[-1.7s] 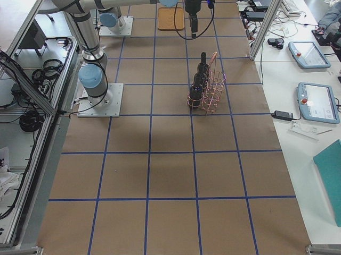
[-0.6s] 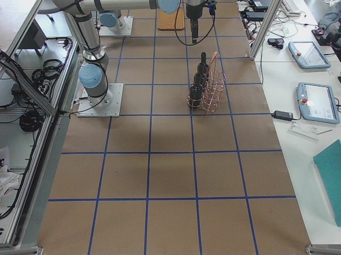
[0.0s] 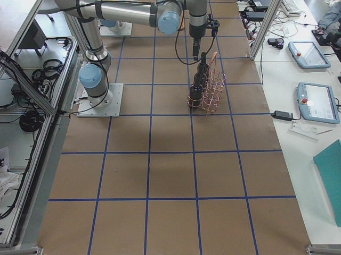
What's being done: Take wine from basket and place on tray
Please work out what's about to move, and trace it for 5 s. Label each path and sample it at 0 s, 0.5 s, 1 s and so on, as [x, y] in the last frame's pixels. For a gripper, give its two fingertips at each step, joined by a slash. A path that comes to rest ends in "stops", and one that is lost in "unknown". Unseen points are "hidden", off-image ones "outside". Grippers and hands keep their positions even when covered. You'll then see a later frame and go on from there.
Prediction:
dark wine bottle: [199, 83] [199, 83] [199, 83] [199, 83] [199, 83] [199, 83] [199, 81] [194, 69] [190, 57] [186, 50] [181, 44]
robot's right gripper: [198, 51]/[196, 61] [201, 58]/[198, 69] [204, 63]/[201, 73] [205, 67]/[203, 76] [204, 68]/[203, 76] [203, 70]/[202, 75] [202, 71]/[202, 75] [204, 61]/[203, 65] [194, 41]/[193, 45] [184, 24]/[183, 27] [181, 20]/[179, 23]

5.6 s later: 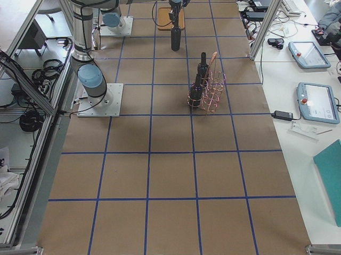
robot's left gripper: outside outside outside outside/[177, 2] [181, 6]/[179, 13] [181, 16]/[180, 23] [180, 20]/[179, 25] stops
robot's right gripper: [178, 22]/[175, 26] [184, 16]/[181, 25] [191, 25]/[190, 34] [194, 32]/[193, 42] [194, 34]/[193, 44] stops

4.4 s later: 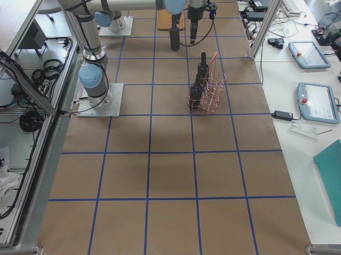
dark wine bottle: [175, 36] [175, 36] [176, 36] [176, 36] [176, 36] [178, 29] [179, 20] [177, 12] [174, 5] [173, 6] [173, 9]
robot's left gripper: [179, 25]/[179, 25] [180, 23]/[179, 25] [181, 19]/[179, 26] [180, 21]/[178, 26] [178, 22]/[177, 26] [178, 22]/[177, 24] [181, 8]/[180, 10] outside outside outside outside

